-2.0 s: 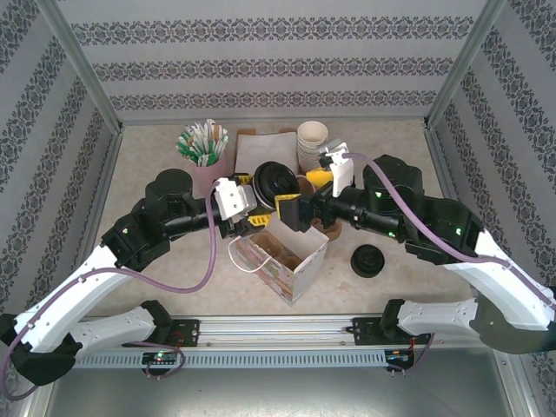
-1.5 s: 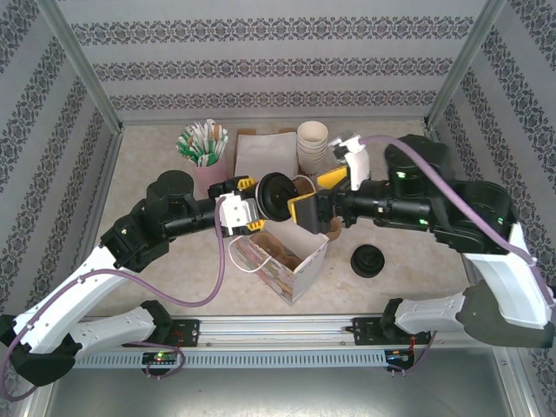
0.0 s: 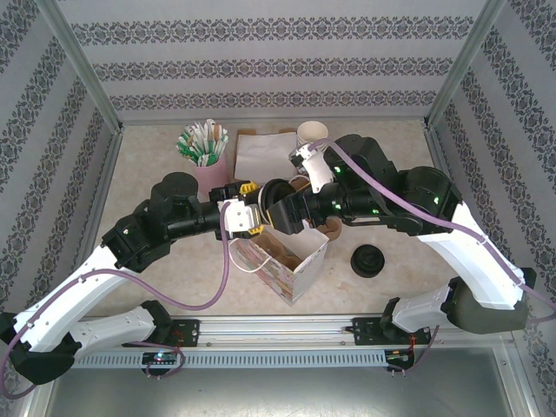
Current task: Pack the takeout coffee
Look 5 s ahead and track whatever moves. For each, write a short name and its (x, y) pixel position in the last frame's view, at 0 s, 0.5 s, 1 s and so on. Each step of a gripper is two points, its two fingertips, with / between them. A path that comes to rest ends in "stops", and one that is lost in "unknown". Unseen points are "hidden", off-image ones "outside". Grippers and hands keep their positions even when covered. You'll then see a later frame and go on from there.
black lidded coffee cup: (269, 201) (270, 201) (270, 201) (267, 210) (264, 220) (266, 230) (268, 235) (271, 238) (272, 241) stops
robot's left gripper: (260, 193)/(265, 219) (260, 193)/(264, 219) (252, 183)/(261, 228) (216, 189)/(241, 228) (184, 207)/(213, 217) (185, 213)/(213, 218) (194, 214)/(220, 217) (207, 209)/(232, 211) (215, 202)/(236, 203) (208, 198)/(225, 198) (206, 207)/(219, 205)
robot's right gripper: (270, 213)/(296, 197) (270, 211)/(292, 198) (273, 210)/(295, 198) (286, 215)/(307, 200) (262, 227)/(280, 208) (257, 231)/(274, 212) (264, 237)/(280, 220) (265, 237)/(282, 220) (266, 242)/(283, 226) (262, 242)/(279, 227) (260, 242)/(277, 227)

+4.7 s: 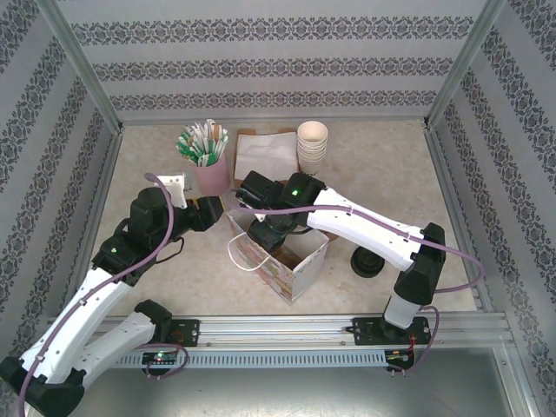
robot's left gripper: (206, 200)/(221, 200) (204, 206)/(220, 204) (205, 202)/(226, 201) (209, 198)/(232, 200) (218, 195)/(241, 199) (222, 199)/(244, 204) (224, 199)/(245, 205) stops
robot's right gripper: (261, 241)/(278, 226) (262, 243)/(279, 228) (269, 251)/(286, 235) (278, 256)/(296, 241) (284, 262)/(301, 246) (282, 264)/(299, 249) (279, 260)/(294, 243) (280, 263)/(293, 245) (282, 262)/(298, 247) (287, 263)/(303, 248) (287, 264)/(304, 250)

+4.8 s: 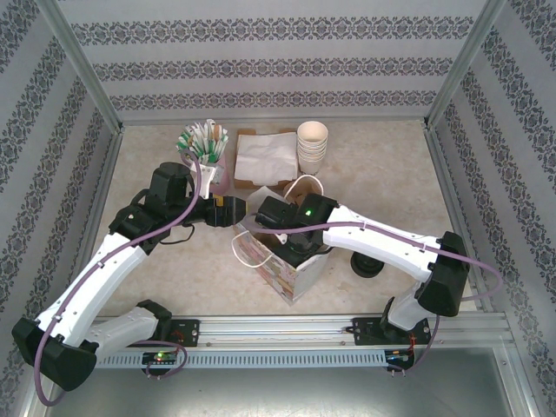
robot's right gripper: (286, 264)/(303, 249) (288, 267)/(304, 252) (288, 268)/(305, 254) (287, 266)/(304, 252) (286, 264)/(303, 250) (286, 264)/(303, 252) (285, 262)/(303, 250) (284, 251)/(303, 240) (282, 256)/(301, 244) (279, 252)/(298, 240) (269, 249)/(287, 237)

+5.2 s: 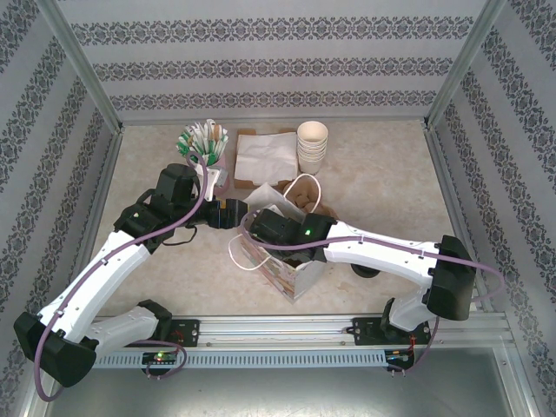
robot's left gripper: (228, 205)/(248, 210) (226, 204)/(246, 209) (225, 203)/(246, 208) (225, 203)/(246, 208) (225, 203)/(245, 208) (222, 202)/(242, 206) (217, 199)/(238, 203) (215, 198)/(236, 202) (209, 197)/(231, 200) stops
robot's right gripper: (269, 249)/(287, 237) (278, 247)/(296, 235) (277, 245)/(297, 236) (271, 243)/(290, 235) (269, 242)/(289, 234) (268, 240)/(288, 232) (266, 237)/(286, 229) (267, 235)/(287, 227) (265, 236)/(293, 226) (259, 224)/(291, 214) (264, 215)/(292, 206)

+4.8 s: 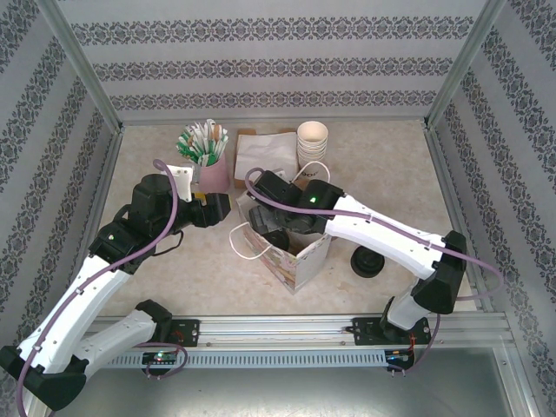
robot's left gripper: (207, 196)/(229, 198) (207, 195)/(227, 197) (206, 192)/(223, 193) (205, 193)/(222, 195) (198, 192)/(222, 195) (151, 198)/(188, 196) (128, 223)/(162, 212) (147, 195)/(179, 186) (189, 201)/(213, 198) (197, 207)/(218, 205) (200, 207)/(220, 206)
robot's right gripper: (261, 218)/(291, 209) (267, 216)/(289, 208) (273, 213)/(292, 207) (274, 213)/(295, 205) (280, 210)/(306, 200) (365, 179)/(408, 179) (400, 197)/(433, 210) (384, 157)/(406, 165) (266, 216)/(291, 208) (264, 209)/(287, 207) (259, 212)/(286, 212)

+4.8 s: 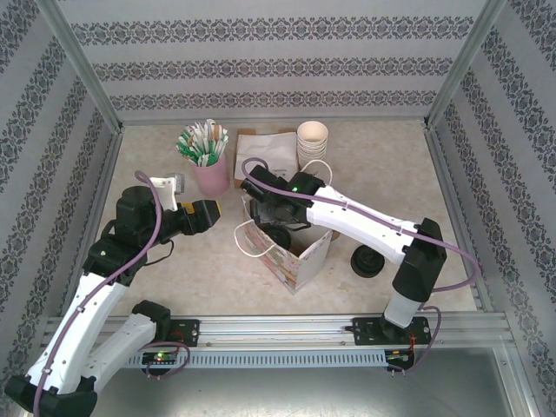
black lidded coffee cup: (275, 240) (275, 240) (277, 238) (277, 238) (276, 232) (283, 228) (287, 218) (282, 205) (278, 200) stops
robot's left gripper: (199, 206)/(220, 206) (200, 207)/(220, 206) (201, 207)/(221, 207) (201, 207)/(221, 207) (198, 207)/(219, 207) (197, 196)/(218, 202) (211, 191)/(230, 203) (209, 170)/(227, 185) (261, 196)/(276, 211) (267, 192)/(282, 202) (274, 188)/(287, 197)
robot's right gripper: (261, 214)/(288, 212) (262, 228)/(289, 227) (262, 233)/(291, 234) (260, 236)/(283, 236) (254, 218)/(275, 217) (261, 200)/(282, 196) (264, 183)/(285, 183) (260, 169)/(281, 171) (259, 158)/(279, 162) (259, 155)/(278, 159) (256, 154)/(274, 160)

